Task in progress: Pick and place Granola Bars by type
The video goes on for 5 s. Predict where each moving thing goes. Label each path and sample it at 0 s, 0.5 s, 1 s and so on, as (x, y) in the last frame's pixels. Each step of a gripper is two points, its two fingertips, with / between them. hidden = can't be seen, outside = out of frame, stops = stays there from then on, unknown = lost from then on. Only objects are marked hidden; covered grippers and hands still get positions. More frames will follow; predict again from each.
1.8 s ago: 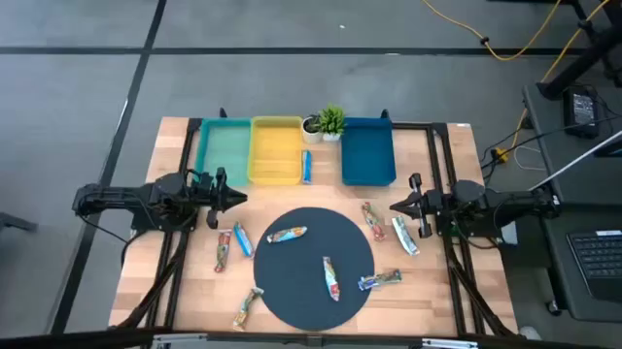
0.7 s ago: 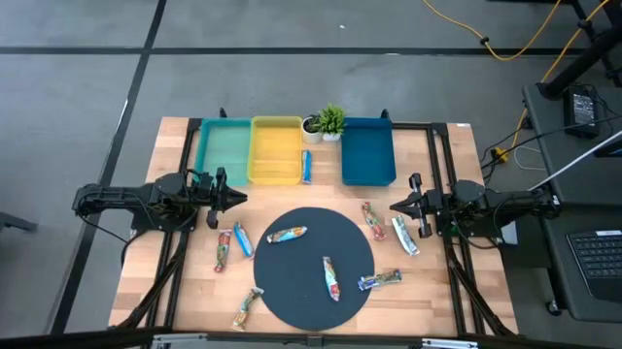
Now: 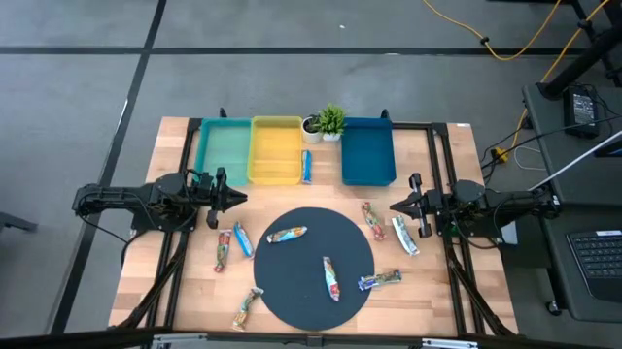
robot's left gripper: (248, 198)/(248, 200) (248, 198)/(248, 200) (248, 198)/(248, 200) (248, 198)/(248, 200) (248, 198)/(248, 200) (248, 198)/(248, 200) (248, 195)/(248, 197) (248, 188)/(248, 190) (242, 168)/(243, 170) (238, 170)/(238, 172) (260, 185)/(259, 188)
robot's right gripper: (391, 207)/(391, 207) (391, 207)/(391, 207) (391, 207)/(391, 207) (391, 207)/(391, 207) (391, 207)/(391, 207) (391, 207)/(391, 207) (391, 207)/(391, 207) (391, 207)/(391, 206) (394, 195)/(394, 195) (395, 190)/(395, 190) (395, 181)/(395, 181)

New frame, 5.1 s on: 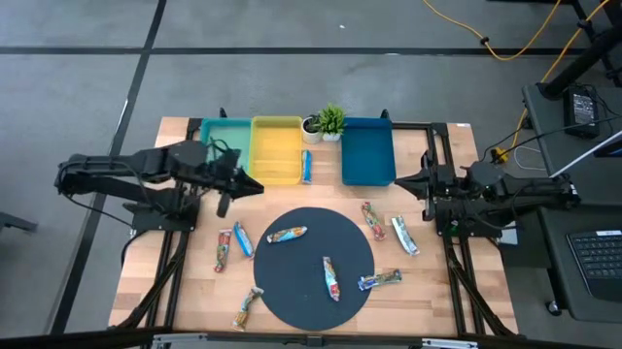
blue and orange granola bar: (287, 234) (287, 234) (287, 234) (287, 234) (287, 234) (289, 233) (289, 232) (291, 216) (298, 165) (280, 134) (284, 139)
robot's left gripper: (266, 190)/(265, 192) (281, 212)/(281, 215) (281, 223)/(280, 232) (278, 225)/(278, 238) (276, 231)/(276, 245) (276, 231)/(277, 244) (277, 232)/(278, 237) (278, 223)/(278, 223) (287, 161)/(287, 161) (267, 140)/(267, 140) (275, 140)/(275, 140)

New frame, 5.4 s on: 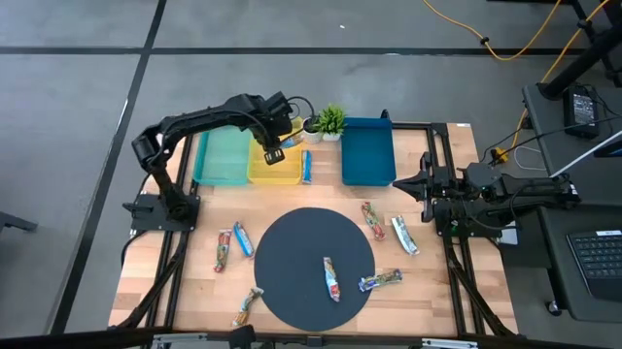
blue and orange granola bar: (287, 142) (276, 155) stops
robot's left gripper: (277, 148)/(277, 148) (269, 160)/(269, 160) (268, 162)/(268, 162) (266, 164)/(267, 165) (267, 165)/(268, 166) (268, 156)/(271, 163) (261, 162)/(264, 169) (234, 201)/(239, 207) (221, 234)/(226, 238) (218, 248)/(227, 252) (215, 245)/(228, 251)

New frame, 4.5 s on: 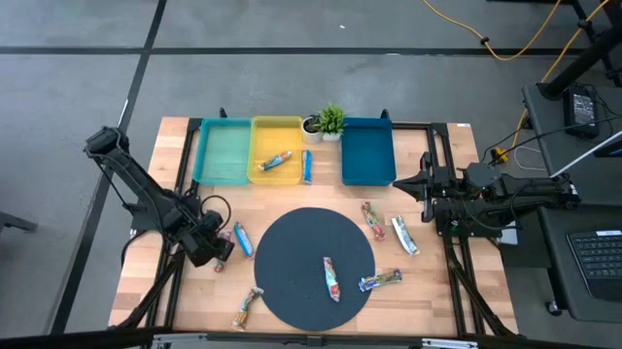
red granola bar: (223, 250) (223, 250) (223, 250) (224, 250) (229, 254) (249, 226) (250, 190) (229, 153) (227, 143) (231, 141) (236, 144)
robot's left gripper: (218, 248)/(227, 252) (215, 245)/(228, 251) (216, 248)/(228, 254) (223, 254)/(226, 255) (233, 255)/(234, 256) (256, 225)/(256, 226) (259, 192)/(260, 193) (227, 151)/(228, 151) (231, 139)/(232, 140) (232, 144)/(232, 144) (236, 149)/(236, 149)

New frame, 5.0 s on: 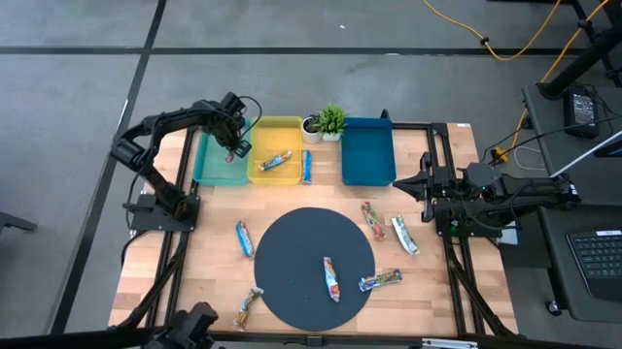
robot's left gripper: (236, 149)/(236, 149) (235, 151)/(237, 152) (232, 150)/(237, 153) (233, 146)/(238, 150) (245, 157)/(250, 161) (252, 185)/(254, 187) (261, 216)/(261, 218) (253, 235)/(253, 235) (252, 241)/(252, 241) (251, 244)/(259, 248) (252, 245)/(265, 246)

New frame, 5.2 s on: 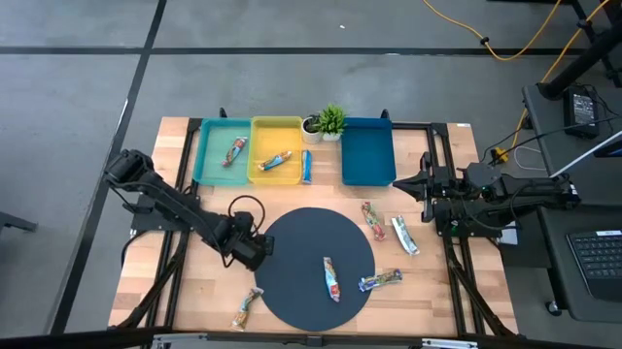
blue granola bar: hidden hidden hidden hidden (245, 227) (235, 193) (225, 160) (216, 135) (213, 114) hidden hidden
robot's left gripper: (249, 244)/(263, 246) (240, 247)/(254, 249) (246, 251)/(259, 252) (249, 251)/(252, 252) (251, 242)/(252, 242) (252, 219)/(253, 220) (225, 172)/(227, 173) (212, 156)/(213, 157) (210, 132)/(211, 133) (224, 139)/(225, 139) (223, 155)/(224, 155)

